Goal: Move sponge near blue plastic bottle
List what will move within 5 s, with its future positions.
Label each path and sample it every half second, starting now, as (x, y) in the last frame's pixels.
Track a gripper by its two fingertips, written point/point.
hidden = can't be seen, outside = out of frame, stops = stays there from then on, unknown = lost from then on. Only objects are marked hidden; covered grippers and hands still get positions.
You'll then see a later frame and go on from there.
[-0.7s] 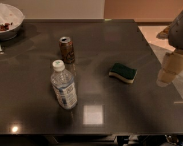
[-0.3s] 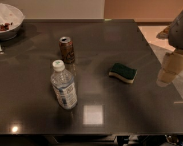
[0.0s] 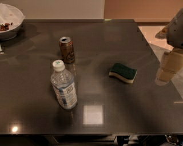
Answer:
green and yellow sponge: (123, 73) (123, 73) (123, 73) (123, 73) (123, 73) (123, 73) (123, 73) (123, 74) (122, 76) (118, 77) (112, 81)
robot gripper: (160, 83)/(156, 36) (155, 81)/(154, 39) (145, 82)/(145, 44) (133, 84)/(135, 51) (128, 88)/(129, 56) (126, 89)/(127, 59) (125, 89)/(126, 62) (124, 86)/(125, 66) (123, 84)/(124, 69) (121, 84)/(121, 70) (115, 89)/(115, 74)

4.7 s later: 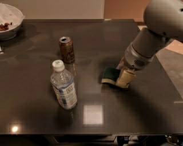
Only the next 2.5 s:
green and yellow sponge: (116, 77) (110, 83) (104, 88) (99, 93) (97, 97) (97, 100)
robot gripper: (119, 85)/(119, 71) (114, 91)/(113, 75) (108, 97)/(106, 80) (104, 102)/(101, 85) (102, 106)/(99, 88) (106, 116)/(97, 78)

